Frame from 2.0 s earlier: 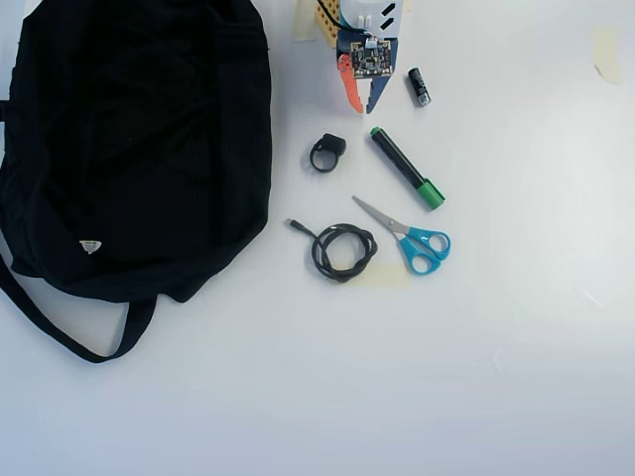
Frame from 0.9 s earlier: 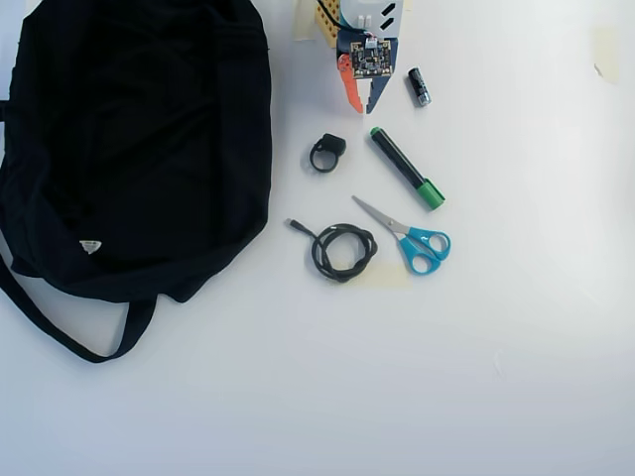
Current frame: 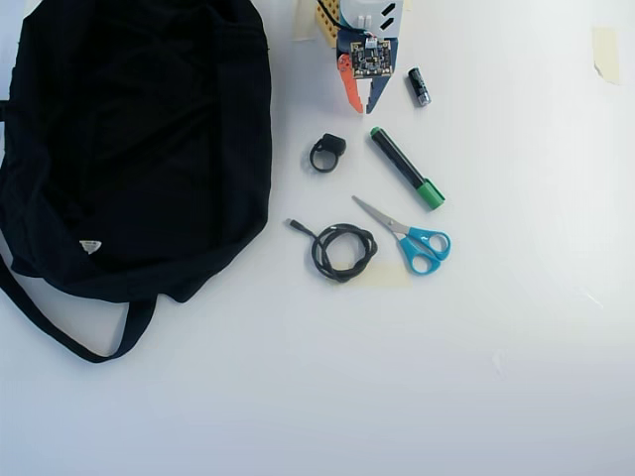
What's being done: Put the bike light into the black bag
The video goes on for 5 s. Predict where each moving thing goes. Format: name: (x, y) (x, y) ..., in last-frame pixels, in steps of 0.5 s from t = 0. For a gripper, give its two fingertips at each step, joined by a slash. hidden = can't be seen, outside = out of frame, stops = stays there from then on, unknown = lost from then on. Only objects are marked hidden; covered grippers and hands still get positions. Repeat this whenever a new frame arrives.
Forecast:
orange and blue gripper: (361, 112)/(368, 113) (363, 122)/(370, 122) (393, 141)/(401, 141) (386, 201)/(396, 202) (316, 247)/(326, 249) (324, 227)/(333, 228) (333, 198)/(341, 197) (342, 136)/(350, 134) (344, 110)/(352, 108) (338, 125)/(346, 123) (332, 140)/(339, 137)

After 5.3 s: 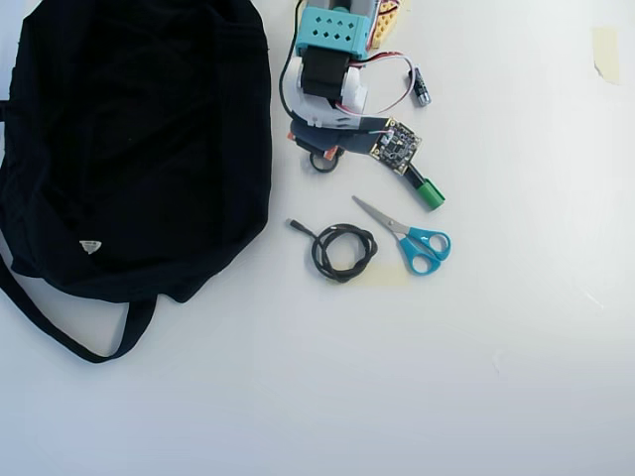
black bike light with ring strap: (327, 153) (327, 153) hidden hidden hidden hidden hidden hidden (346, 136) (345, 142) (347, 146)
orange and blue gripper: (328, 149)/(335, 146) (321, 157)/(328, 153) (305, 181)/(328, 154) (297, 198)/(330, 153) (299, 200)/(331, 152) (299, 206)/(330, 155) (320, 165)/(329, 157) (324, 155)/(332, 150) (331, 140)/(339, 135) (329, 143)/(337, 138) (327, 144)/(336, 138)

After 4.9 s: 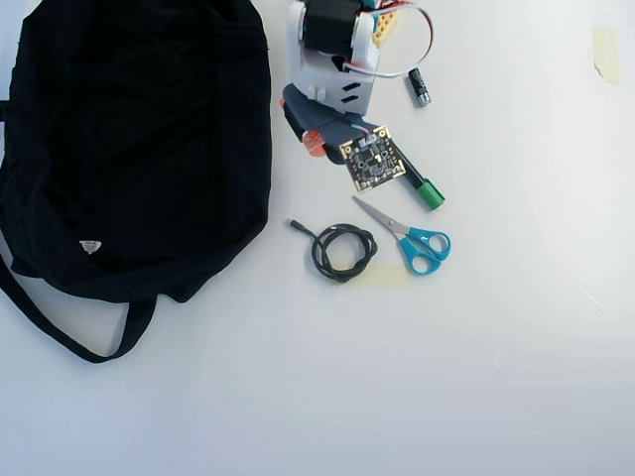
black bike light with ring strap: (344, 148) (357, 140) (325, 137) (215, 115) (109, 64) (138, 77) (140, 85) stops
orange and blue gripper: (326, 145)/(335, 140) (328, 139)/(339, 133) (297, 130)/(310, 124) (187, 95)/(199, 96) (95, 42)/(103, 50) (132, 68)/(138, 74) (330, 100)/(342, 103) (369, 82)/(378, 84) (369, 95)/(377, 96) (366, 111)/(373, 112) (365, 114)/(372, 115)

